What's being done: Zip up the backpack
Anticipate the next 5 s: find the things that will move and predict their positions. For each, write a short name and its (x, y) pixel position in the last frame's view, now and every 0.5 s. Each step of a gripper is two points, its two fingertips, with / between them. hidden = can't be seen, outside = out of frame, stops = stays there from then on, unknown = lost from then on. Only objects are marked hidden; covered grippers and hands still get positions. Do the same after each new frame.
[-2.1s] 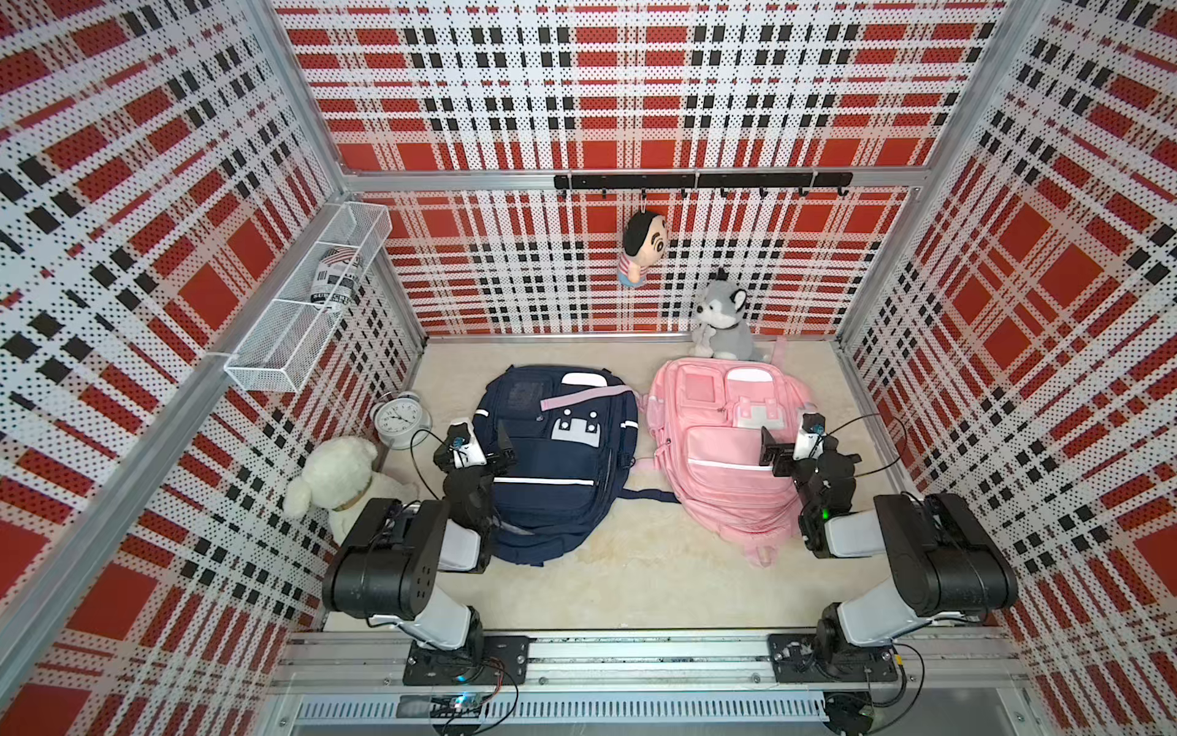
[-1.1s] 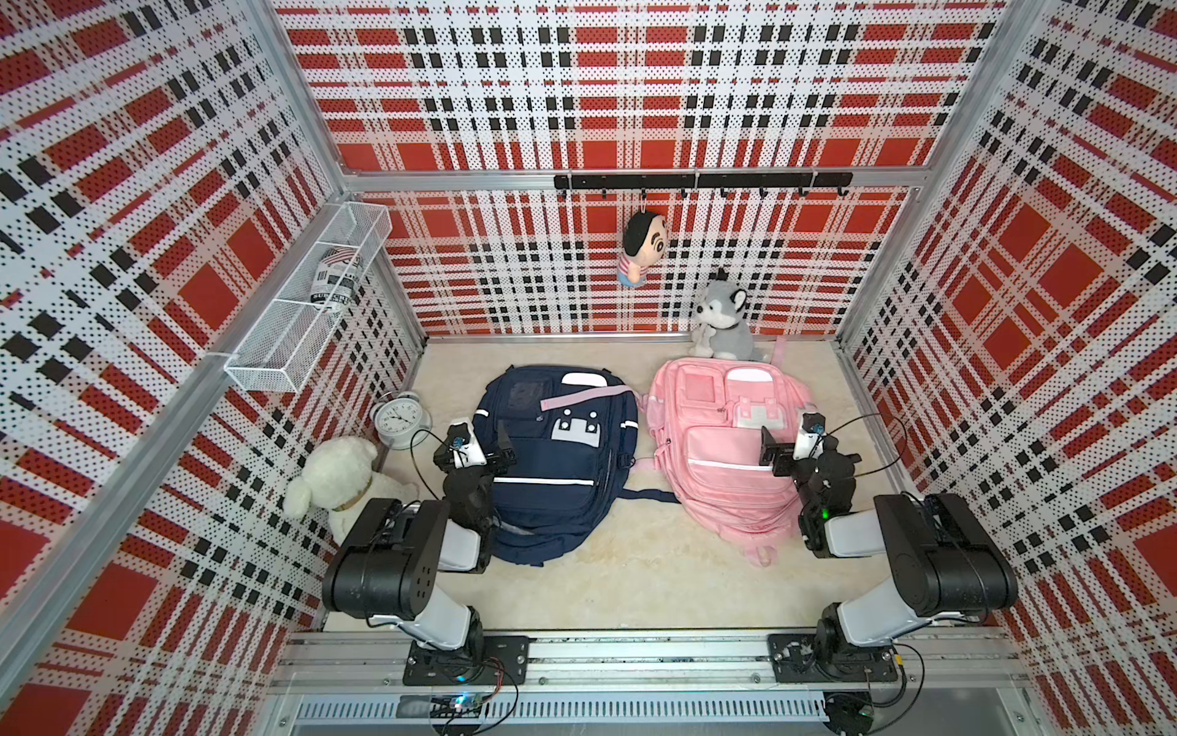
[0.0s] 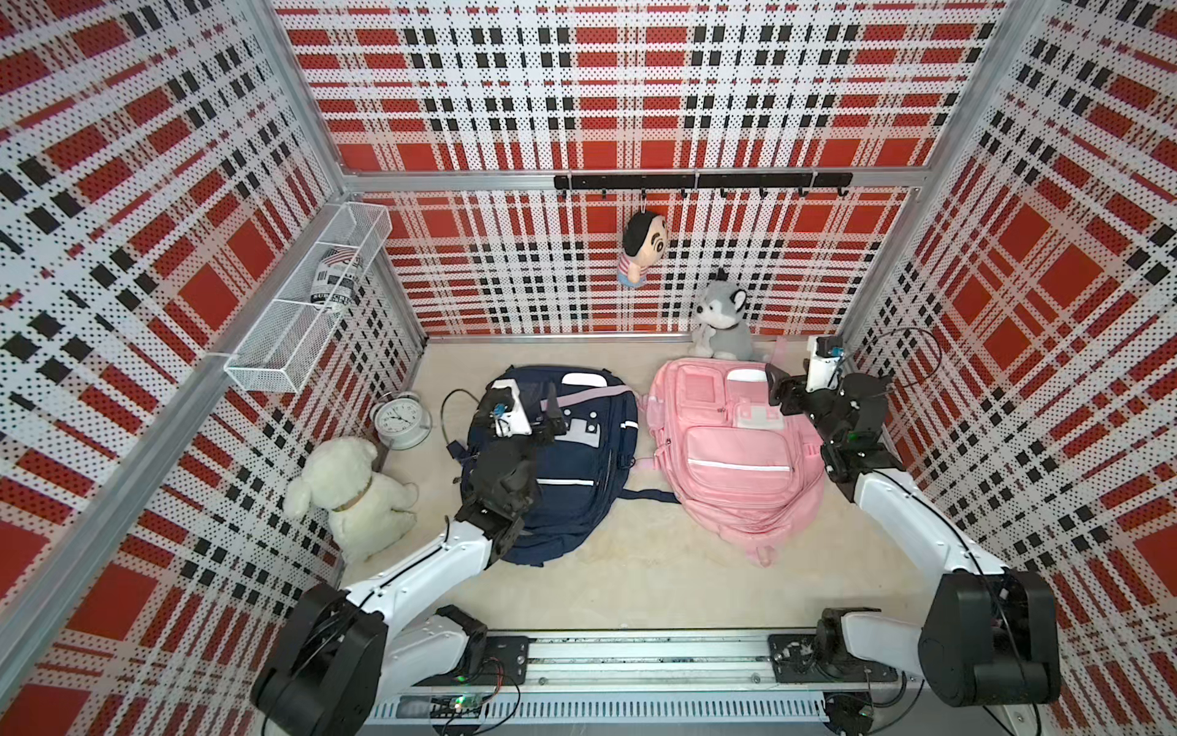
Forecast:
grey husky plush: (725, 326) (725, 326) (725, 326) (721, 318) (713, 317) (705, 315) stops
robot's left gripper: (502, 390)/(554, 386) (627, 379)/(664, 382) (653, 394)/(678, 391) (667, 403)/(671, 402) (670, 409)/(672, 409) (671, 420)/(673, 420) (670, 424)/(675, 423) (674, 425)/(675, 425) stops
robot's right gripper: (764, 367)/(801, 362) (725, 421)/(748, 423) (729, 459)/(750, 464) (730, 458)/(753, 465) (746, 438)/(768, 444) (745, 437)/(766, 445) (663, 475)/(679, 481) (666, 479)/(683, 486) (665, 478)/(681, 485) (673, 476)/(682, 480) (679, 479)/(681, 480)

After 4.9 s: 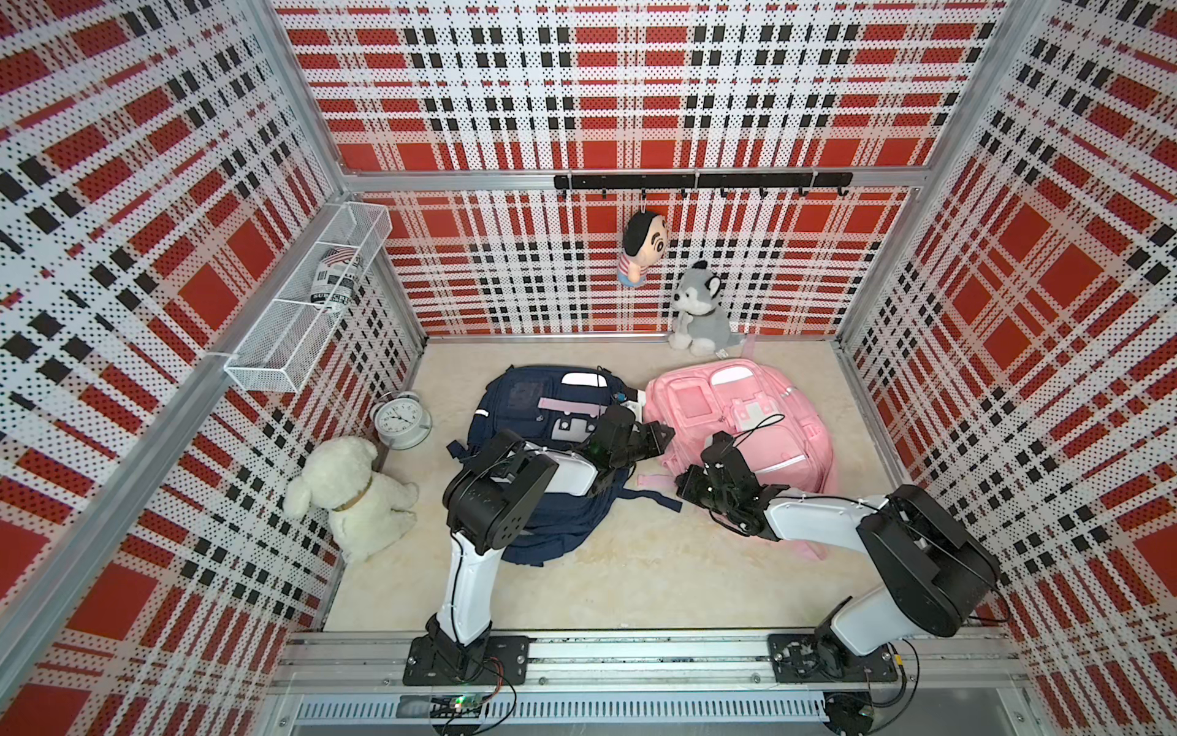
robot's left gripper: (674, 433)/(675, 433) (672, 432)/(674, 431) (675, 426)/(677, 426) (675, 413)/(676, 413) (665, 423)/(684, 420) (680, 457)/(697, 454) (691, 475)/(705, 471) (695, 473)/(702, 471) (684, 459)/(685, 459) (688, 469)/(702, 465) (698, 476)/(708, 472)
robot's right gripper: (679, 479)/(682, 480) (682, 488)/(685, 488) (705, 505)/(708, 505) (729, 516)/(732, 516) (724, 514)/(727, 515) (718, 509)/(721, 509) (715, 505)/(717, 505) (707, 500)/(710, 500) stops

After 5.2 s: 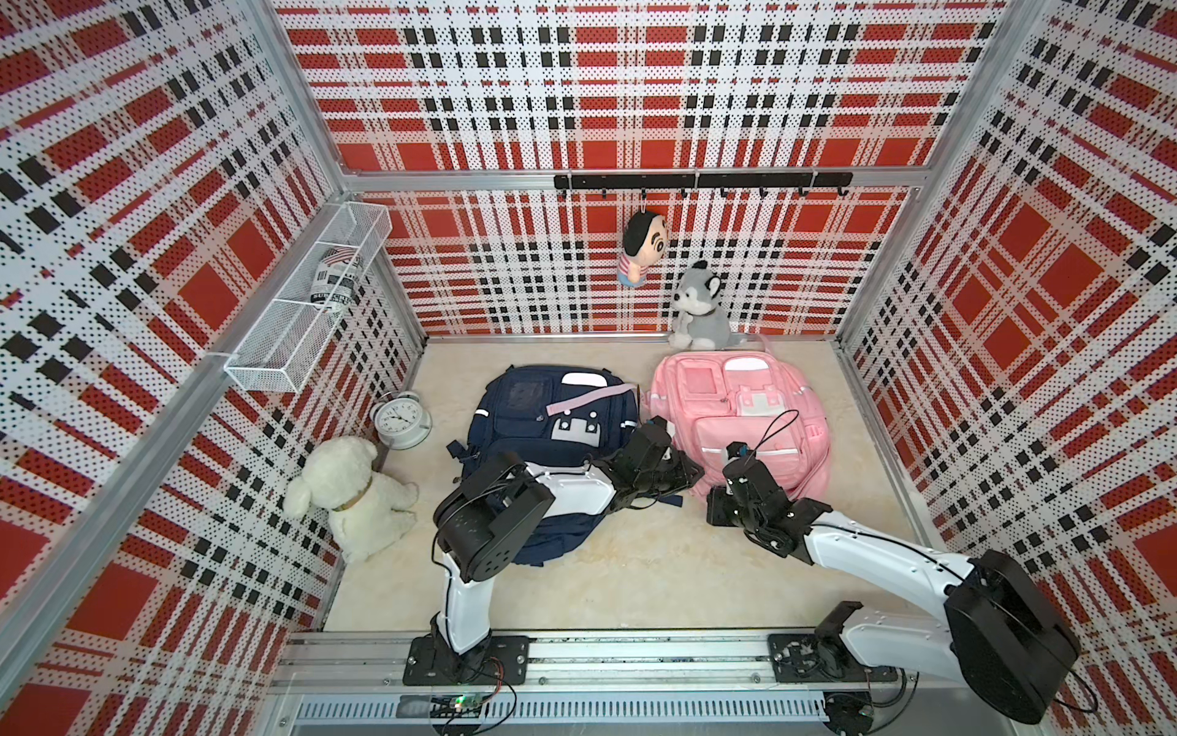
robot's left gripper: (698, 475)/(704, 472) (688, 463)/(689, 463) (680, 455)/(692, 449) (696, 474)/(710, 468) (699, 471)/(702, 470) (692, 463)/(695, 462) (674, 445)/(676, 444) (667, 443)/(676, 438) (671, 442)/(693, 434) (706, 470)/(730, 463) (708, 479)/(732, 471)
robot's right gripper: (707, 499)/(710, 499) (710, 499)/(713, 498) (715, 501)/(718, 501) (714, 503)/(717, 503) (706, 499)/(709, 499) (718, 498)/(721, 497) (746, 489)/(749, 489) stops

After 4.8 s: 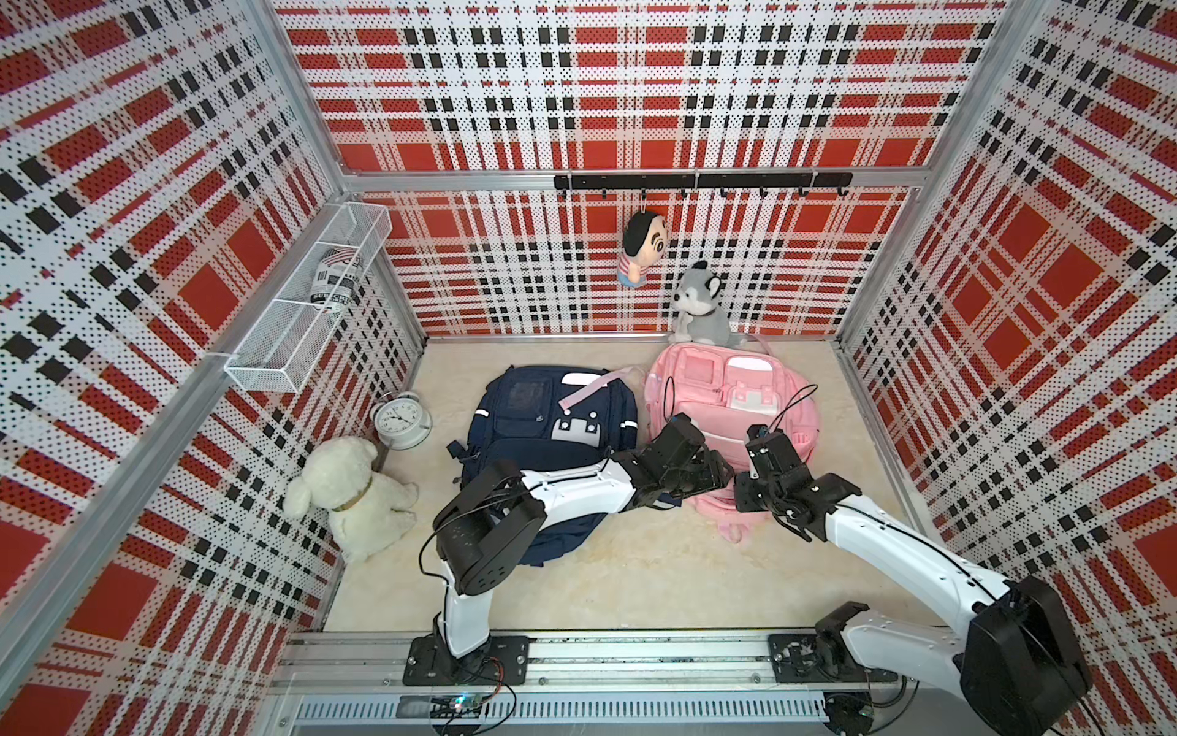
pink backpack: (732, 427) (732, 427) (732, 428) (738, 432) (742, 433) (754, 437) (754, 438) (743, 436) stops
robot's left gripper: (709, 480)/(734, 472) (704, 472)/(726, 464) (703, 474)/(718, 467) (696, 478)/(713, 468) (697, 472)/(703, 468) (699, 470)/(701, 469) (693, 469)/(695, 468) (689, 460)/(690, 459) stops
robot's right gripper: (742, 485)/(745, 485) (740, 486)/(744, 485) (736, 488)/(740, 487) (729, 495)/(732, 495) (725, 500)/(728, 499) (725, 506)/(729, 506) (738, 508)/(741, 508) (754, 504)/(758, 504) (770, 492)/(773, 492) (785, 471)/(789, 471) (797, 449)/(801, 448)

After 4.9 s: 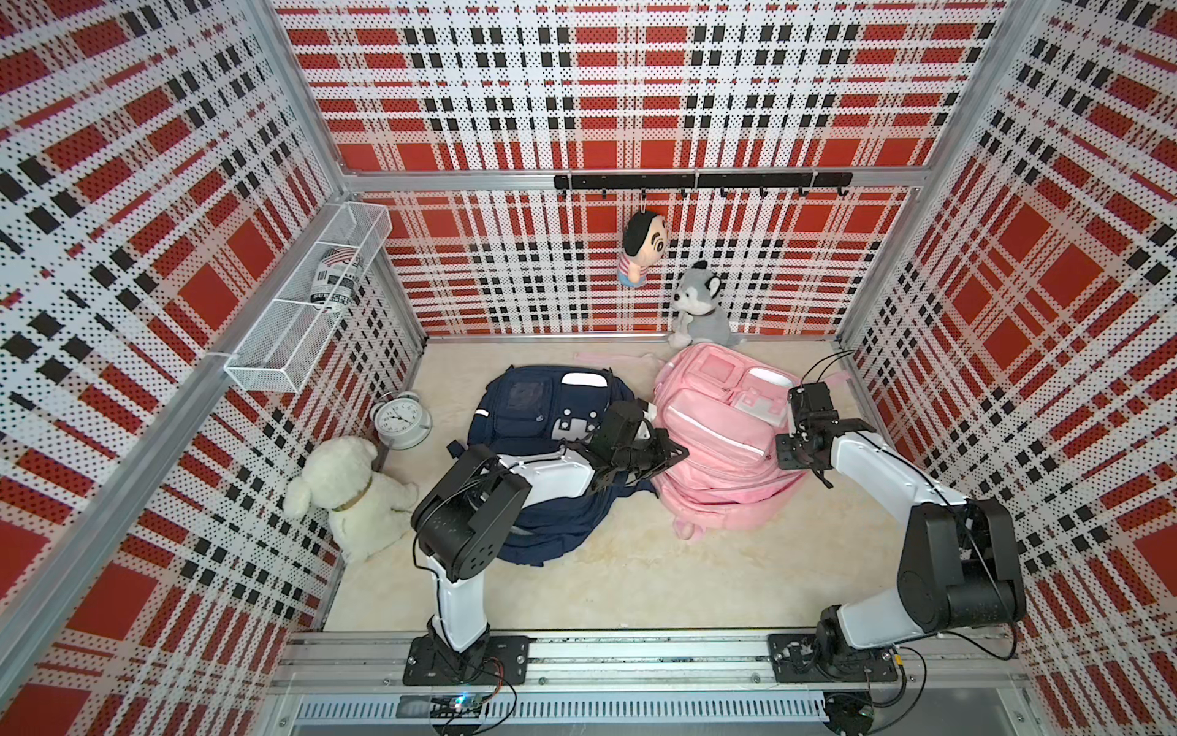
pink backpack: (736, 434) (736, 434) (739, 434) (738, 434) (738, 434) (739, 434) (754, 441) stops
robot's left gripper: (686, 455)/(688, 454) (700, 462)/(702, 461) (709, 479)/(723, 469) (667, 417)/(685, 410) (635, 403)/(652, 397) (652, 430)/(669, 425) (676, 453)/(693, 448) (655, 413)/(672, 407) (659, 413)/(674, 407) (668, 427)/(680, 421) (677, 421)/(678, 421)
robot's right gripper: (796, 454)/(800, 453) (800, 444)/(805, 444) (793, 420)/(816, 424) (739, 449)/(758, 452) (727, 469)/(747, 475) (729, 463)/(750, 471) (761, 462)/(784, 472) (765, 454)/(783, 461) (755, 468)/(770, 476) (748, 471)/(764, 480) (744, 472)/(762, 481)

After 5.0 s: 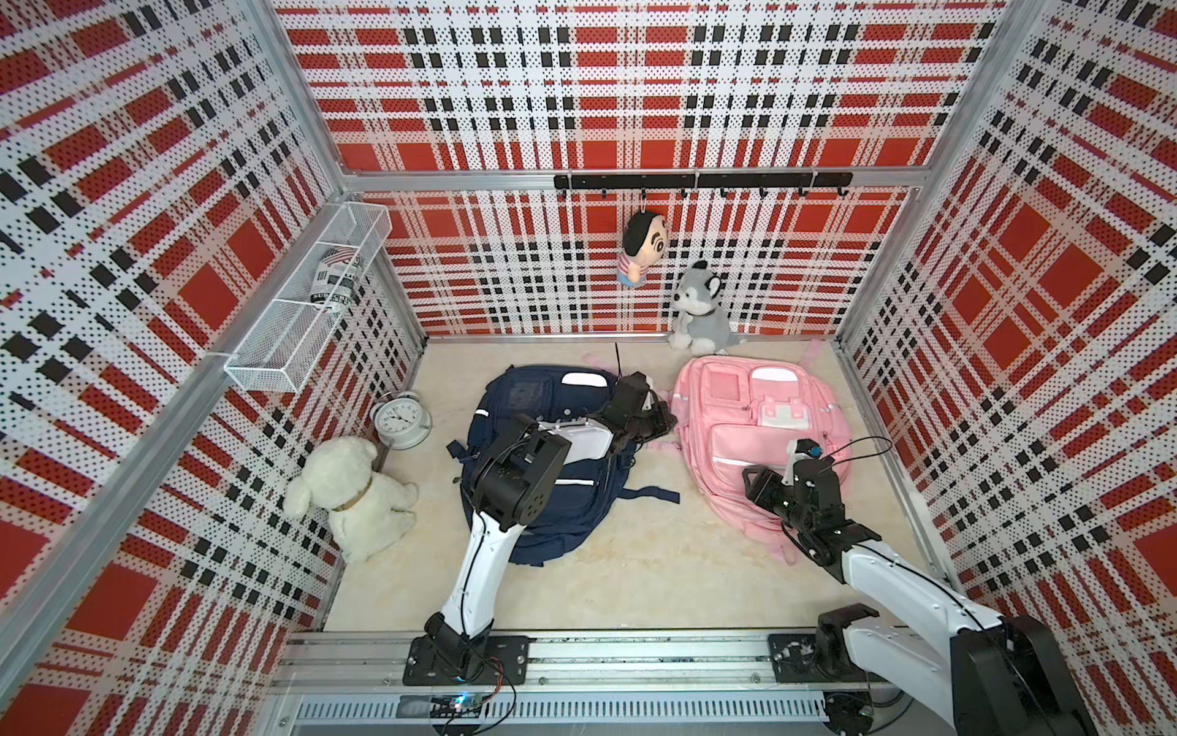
robot's left gripper: (677, 421)/(678, 421) (679, 426)/(680, 426) (693, 428)/(694, 427) (692, 434)/(693, 434) (692, 439)/(693, 438) stops
robot's right gripper: (744, 472)/(762, 481) (747, 457)/(768, 467) (758, 434)/(778, 442) (691, 489)/(715, 495) (664, 483)/(681, 493) (682, 489)/(703, 497) (701, 488)/(721, 498) (699, 484)/(708, 491) stops

